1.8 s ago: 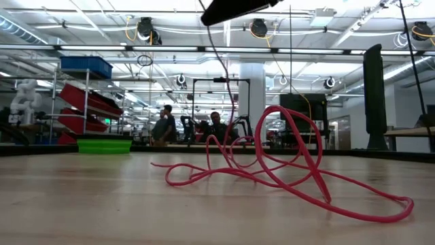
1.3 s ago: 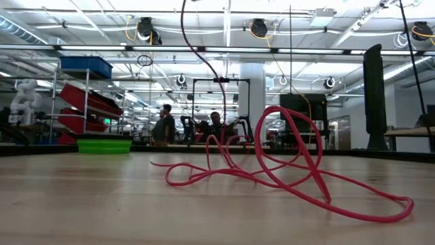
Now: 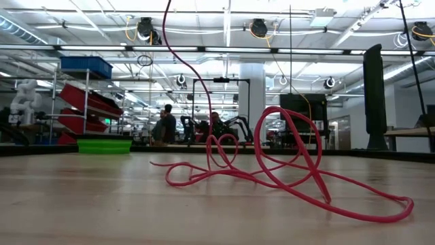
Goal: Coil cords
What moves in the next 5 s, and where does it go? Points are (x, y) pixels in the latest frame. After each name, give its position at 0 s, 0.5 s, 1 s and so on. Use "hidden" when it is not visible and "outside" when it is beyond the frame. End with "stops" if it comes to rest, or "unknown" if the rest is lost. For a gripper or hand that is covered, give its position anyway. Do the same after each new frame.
red cord: (258, 151) (257, 151) (257, 150) (268, 148) (276, 149) (277, 151) (274, 150) (271, 151) (268, 151) (265, 151) (261, 149)

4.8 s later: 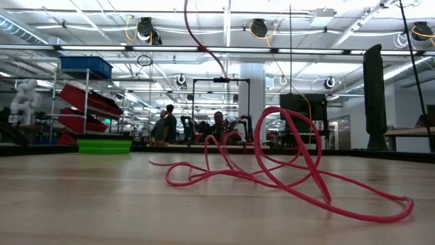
red cord: (262, 151) (259, 147) (274, 146) (283, 148) (288, 151) (289, 149) (290, 147) (284, 152) stops

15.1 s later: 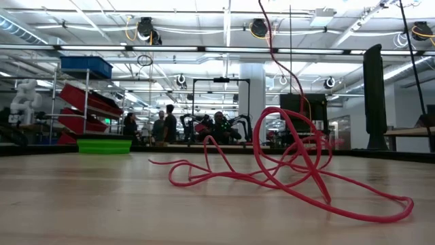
red cord: (287, 151) (279, 150) (262, 154) stops

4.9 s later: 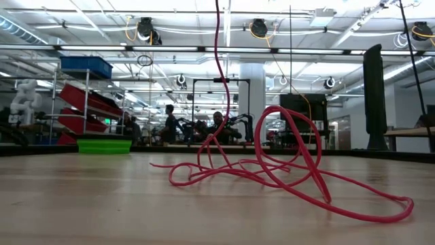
red cord: (264, 156) (266, 156) (269, 154) (273, 151) (280, 149) (264, 144) (266, 145) (265, 146) (264, 147) (265, 149) (271, 152)

